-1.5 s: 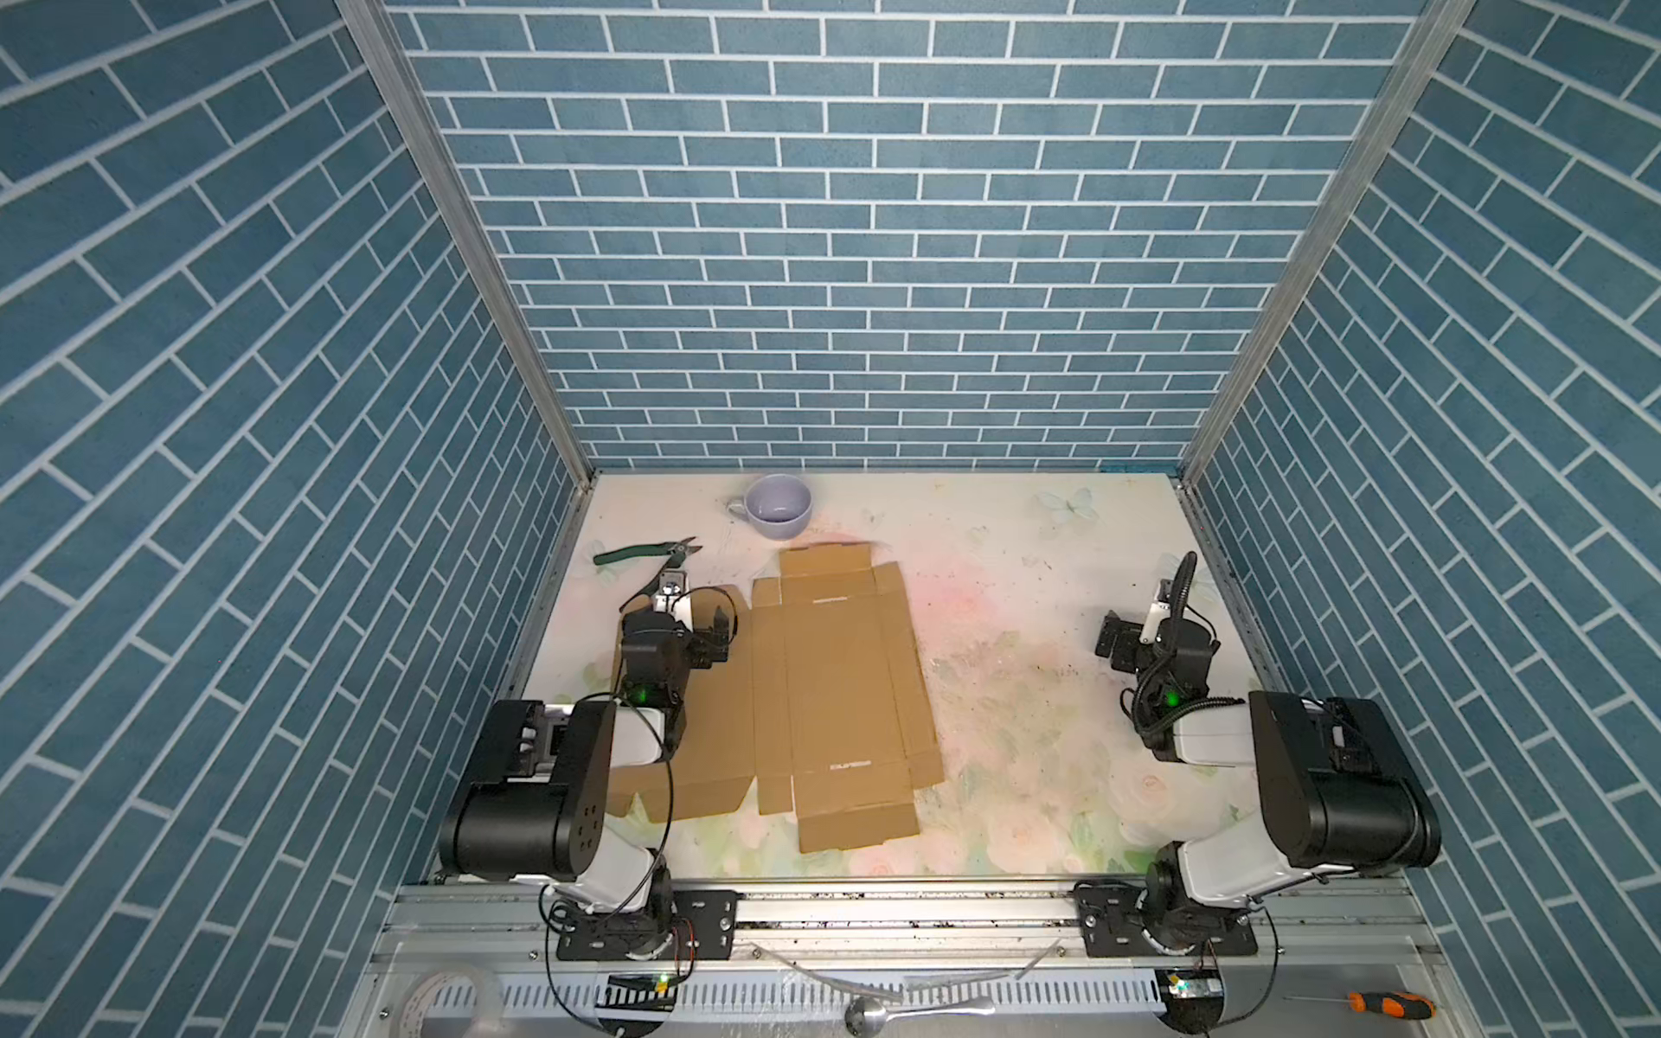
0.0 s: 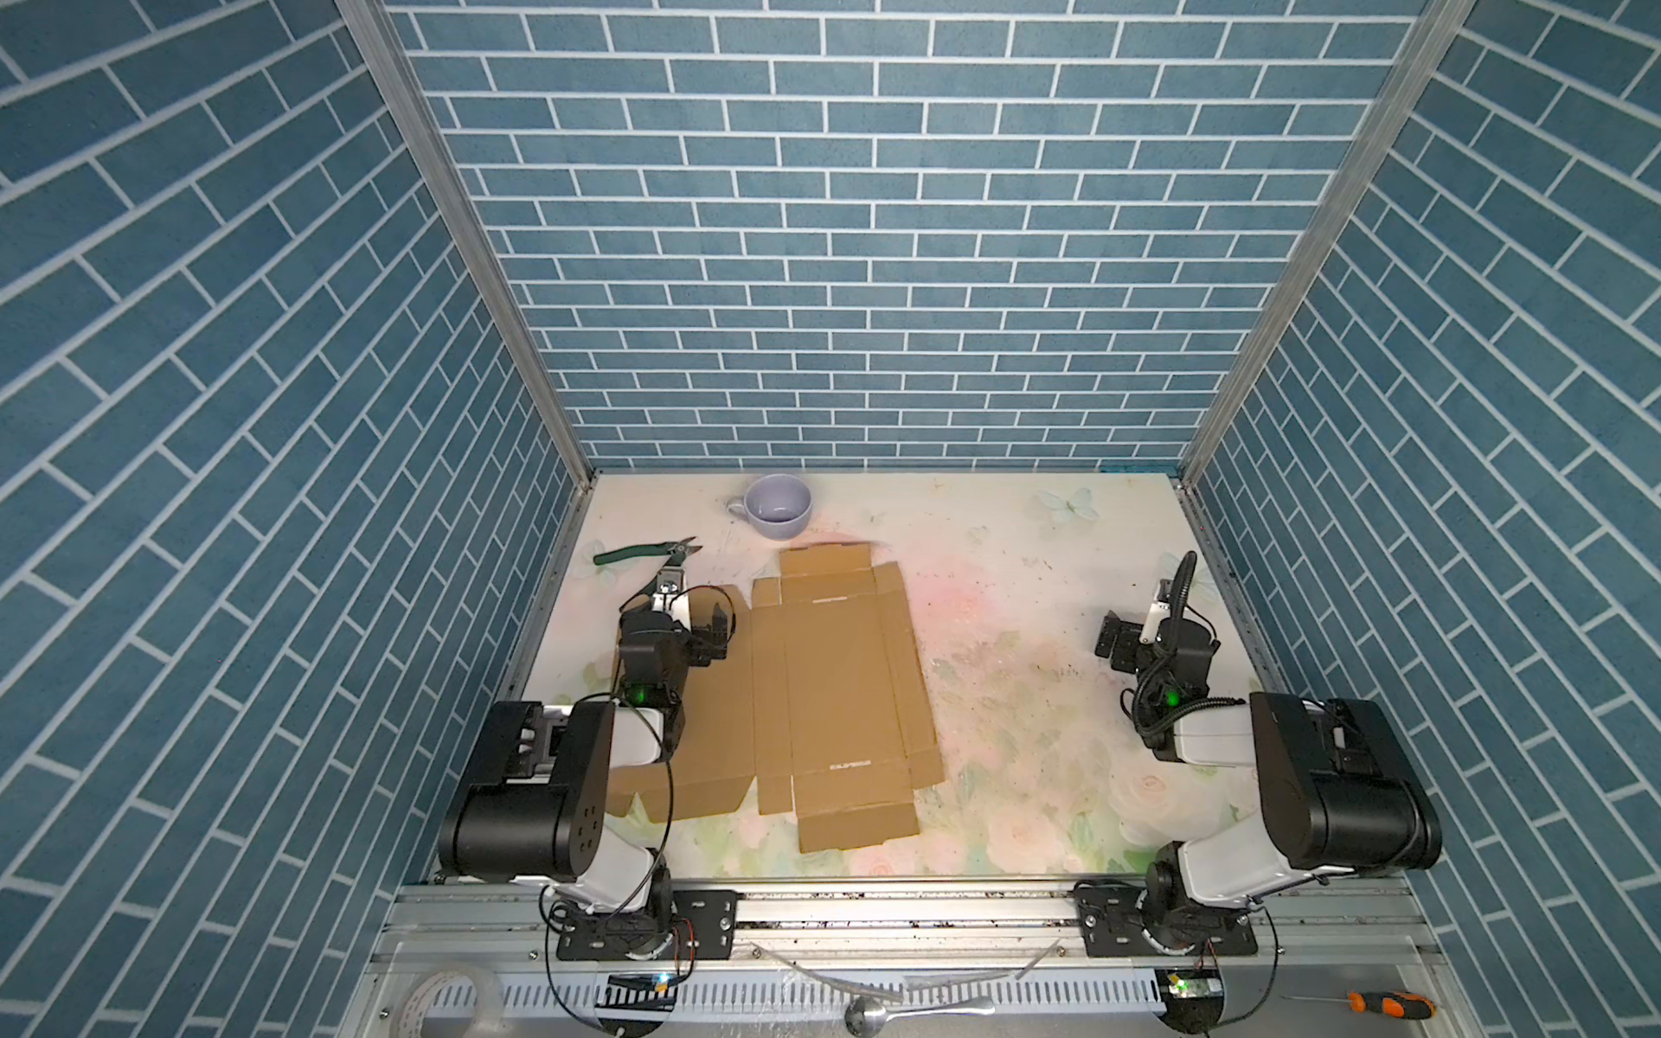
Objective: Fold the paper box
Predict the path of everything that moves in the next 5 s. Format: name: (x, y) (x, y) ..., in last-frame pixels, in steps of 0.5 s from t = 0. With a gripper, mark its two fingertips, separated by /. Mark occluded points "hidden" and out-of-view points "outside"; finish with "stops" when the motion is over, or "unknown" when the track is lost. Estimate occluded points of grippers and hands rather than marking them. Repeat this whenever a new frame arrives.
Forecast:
brown cardboard box blank: (781, 693) (781, 693) (781, 693) (781, 693) (784, 691) (796, 692) (897, 703) (936, 695) (925, 697) stops
robot's left gripper: (652, 604)/(716, 607) (635, 586)/(707, 574) (722, 626)/(774, 613) (763, 676)/(807, 666) (774, 689)/(804, 680) (805, 690)/(827, 684) (835, 660)/(867, 660) (855, 685)/(881, 684) (885, 692)/(906, 691) (892, 690)/(912, 689) (829, 593)/(862, 593)
robot's right gripper: (1113, 615)/(1176, 628) (1101, 558)/(1170, 570) (1002, 618)/(1041, 635) (937, 632)/(974, 648) (905, 638)/(937, 653) (899, 657)/(906, 660) (996, 657)/(998, 657) (1032, 634)/(1034, 634) (991, 611)/(992, 610) (964, 615)/(966, 614) (978, 608)/(979, 607)

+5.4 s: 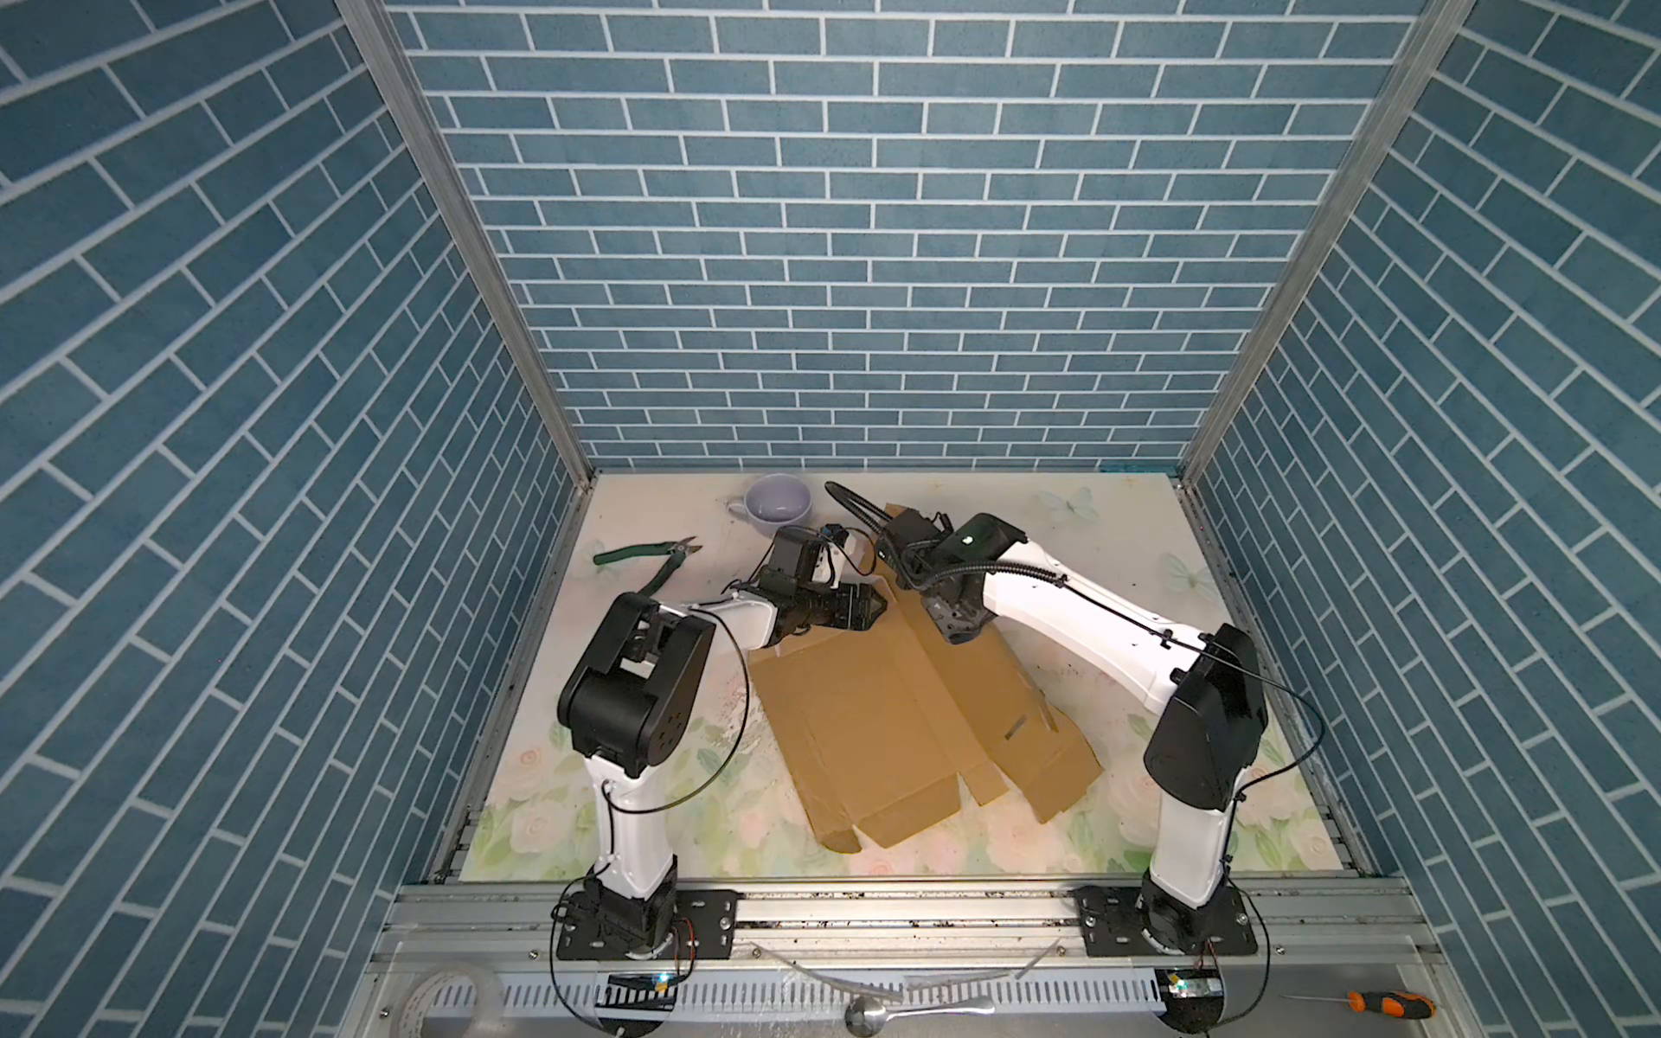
robot's left gripper: (846, 599)/(884, 604) (861, 598)/(891, 603) (870, 604)/(885, 608) (878, 603)/(885, 605) (875, 606)/(884, 610) (862, 599)/(875, 603) (812, 548)/(835, 551) (859, 509)/(876, 511) (865, 549)/(877, 549) (830, 551)/(843, 550) (792, 551)/(820, 555)
robot's right gripper: (979, 603)/(980, 602) (980, 601)/(981, 600) (980, 597)/(981, 596) (971, 588)/(972, 586) (956, 595)/(957, 593) (959, 592)/(960, 591) (963, 590)/(964, 588) (959, 585)/(960, 584) (950, 588)/(951, 587) stops

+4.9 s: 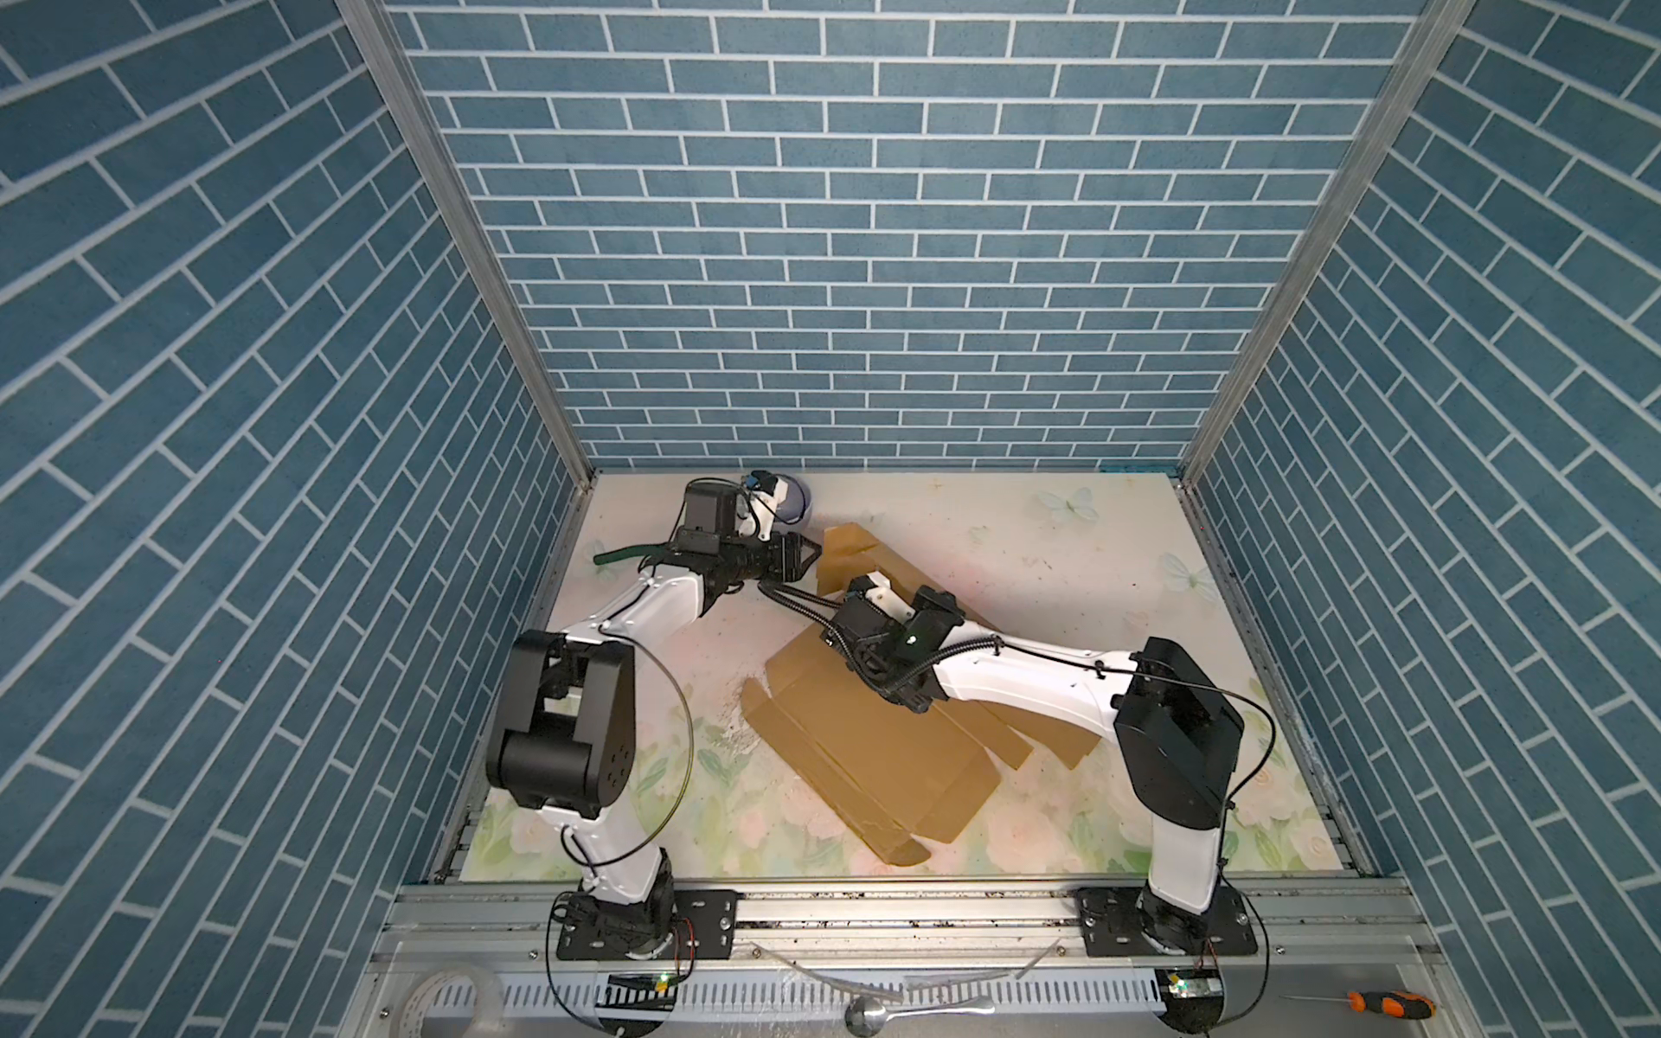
brown cardboard box blank: (911, 693) (906, 698) (903, 701) (905, 701) (906, 699) (903, 698) (895, 698) (862, 698) (888, 701) stops
robot's left gripper: (791, 546)/(818, 550) (810, 552)/(830, 562) (831, 553)/(832, 554) (821, 555)/(823, 556) (837, 576)/(839, 576) (848, 585)/(850, 585) (846, 583)/(848, 583) (847, 582)/(849, 583) (849, 581)/(850, 582) (844, 578)/(846, 578) (831, 579)/(841, 581)
robot's right gripper: (947, 597)/(948, 595) (943, 596)/(944, 594) (941, 595)/(941, 594) (942, 591)/(942, 589) (941, 594)/(941, 592) (935, 610)/(940, 601) (910, 626)/(934, 607) (888, 622)/(914, 612) (913, 615)/(925, 603) (922, 585)/(923, 582) (912, 588)/(912, 586)

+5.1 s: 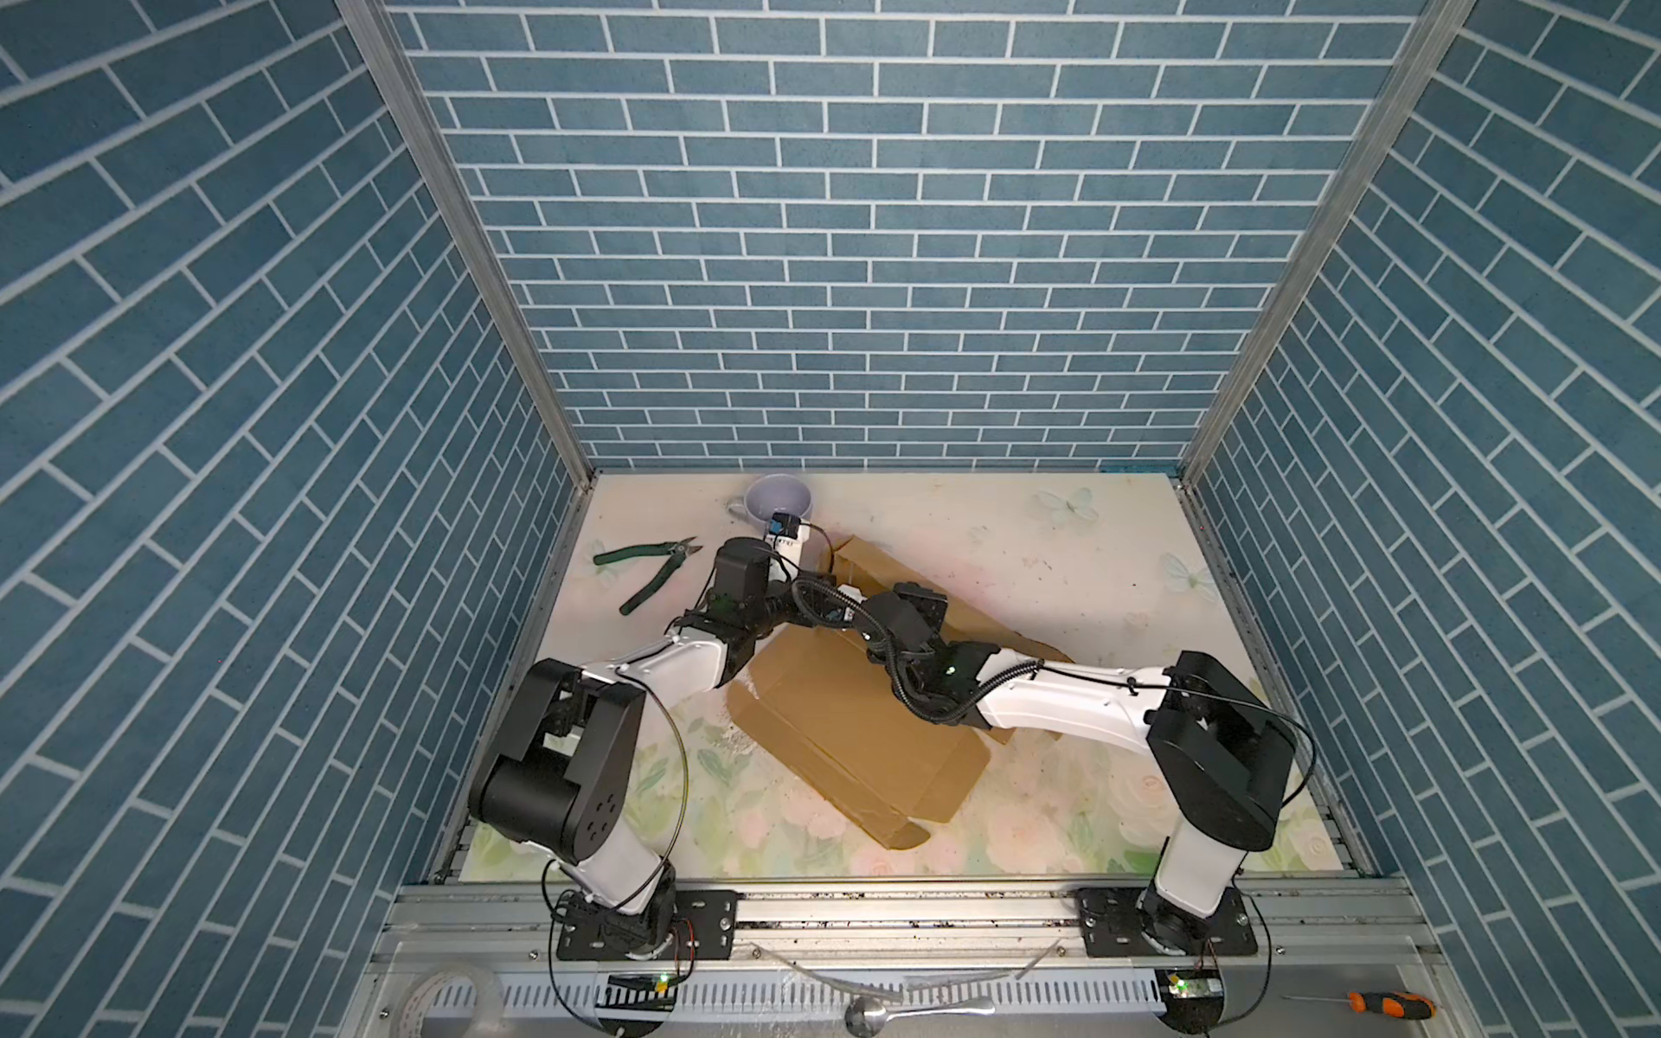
robot's left gripper: (820, 577)/(834, 579) (807, 574)/(834, 581) (772, 560)/(802, 566) (743, 515)/(768, 518) (788, 536)/(807, 539) (783, 559)/(803, 567) (797, 584)/(818, 594) (817, 586)/(833, 594) (831, 586)/(837, 589) stops

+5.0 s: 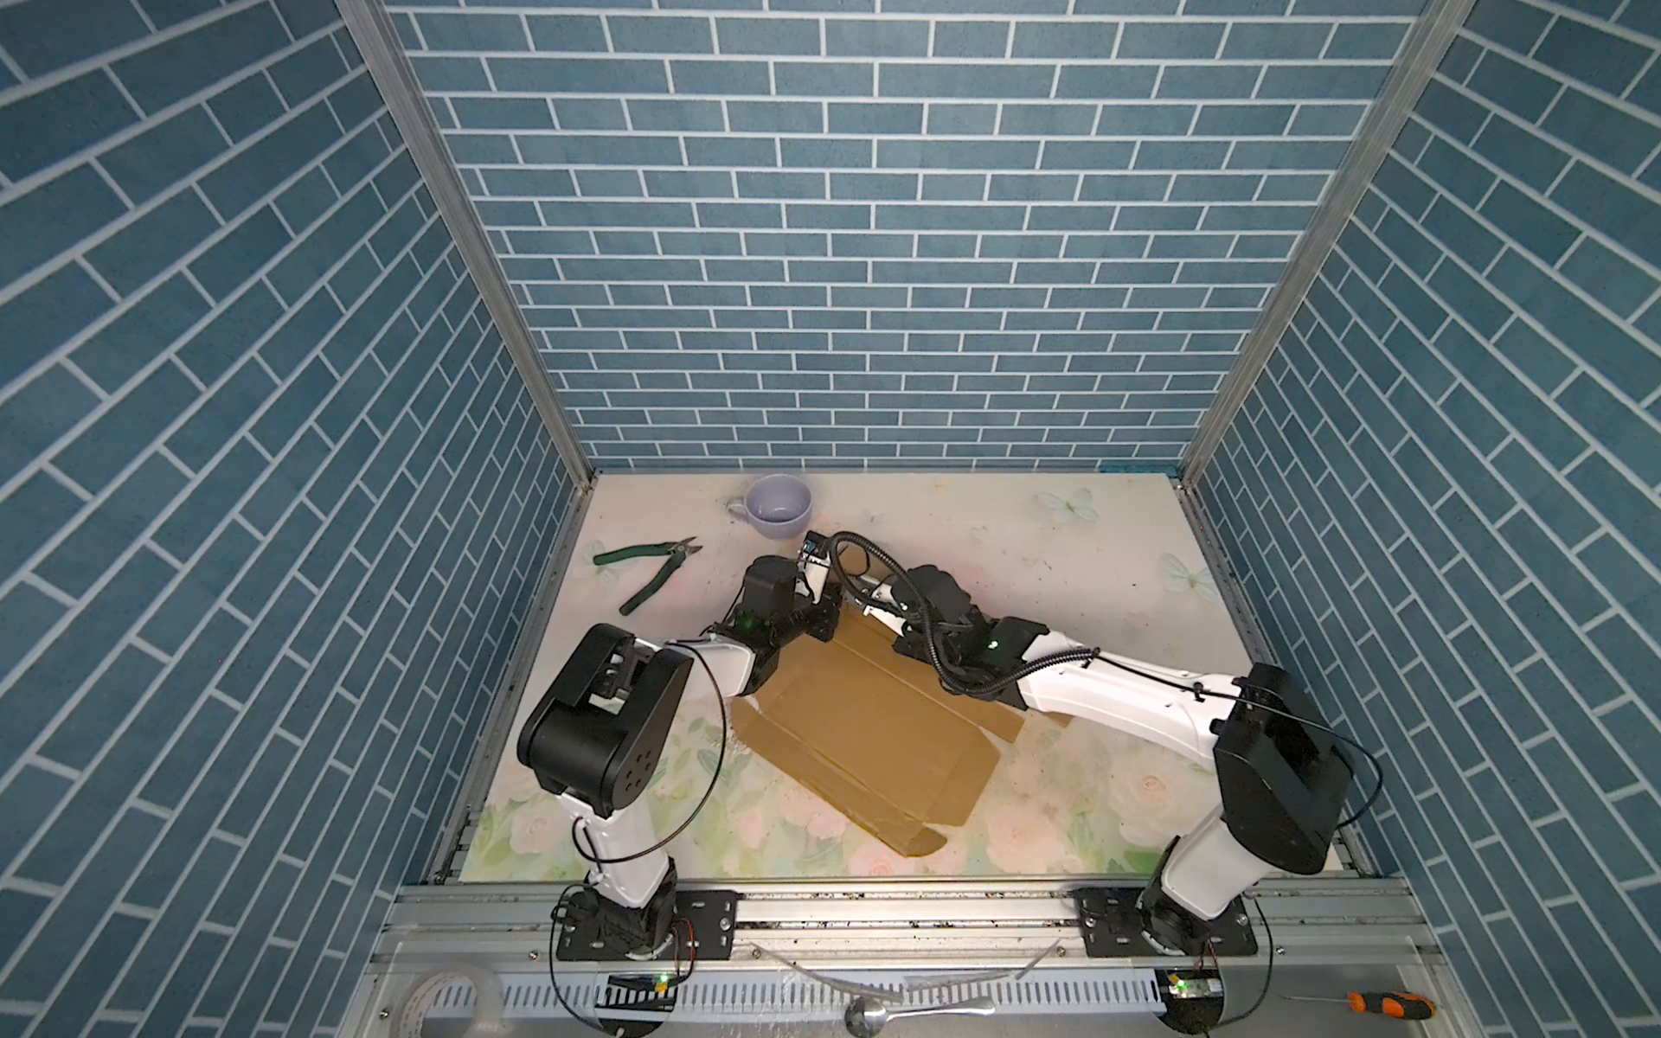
brown cardboard box blank: (901, 695) (909, 687) (911, 685) (911, 687) (908, 690) (908, 690) (908, 690) (908, 690) (914, 685) (886, 671) (876, 669)
robot's left gripper: (835, 585)/(838, 586) (837, 580)/(839, 581) (840, 577)/(843, 578) (845, 577)/(847, 578) (842, 567)/(855, 575) (851, 568)/(854, 570) (851, 569)/(853, 570) (844, 575)/(857, 582) (842, 572)/(845, 574) (788, 567)/(791, 568) (778, 573)/(781, 573)
robot's right gripper: (909, 602)/(915, 590) (923, 609)/(942, 588) (897, 549)/(922, 544) (884, 582)/(909, 578) (887, 587)/(910, 581) (889, 589)/(910, 583) (892, 592)/(916, 586) (901, 594)/(921, 589) (909, 587)/(935, 581) (1007, 569)/(1034, 569) (982, 585)/(1011, 597)

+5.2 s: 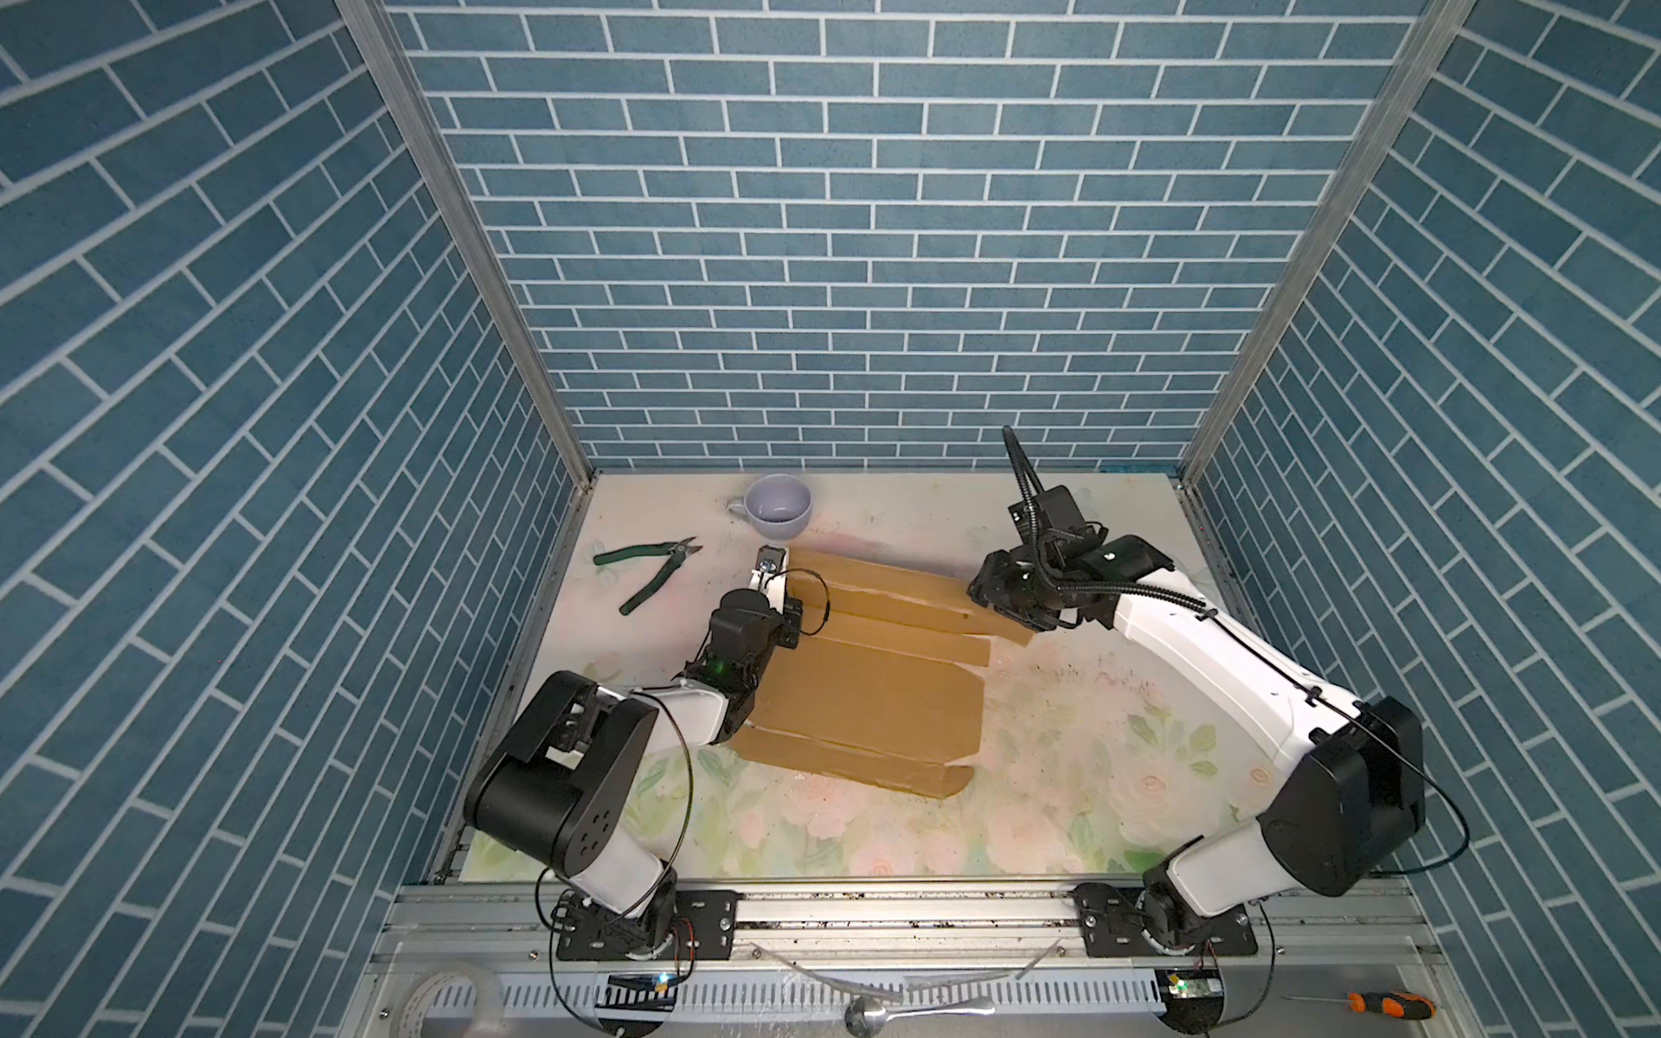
robot's right gripper: (973, 588)/(1005, 604) (942, 583)/(964, 599) (952, 580)/(957, 585) (968, 580)/(995, 607) (1020, 651)/(1033, 666) (997, 651)/(1009, 665) (985, 642)/(994, 652) (967, 627)/(973, 635) (952, 629)/(958, 637) (958, 632)/(970, 646) (1004, 636)/(1020, 653)

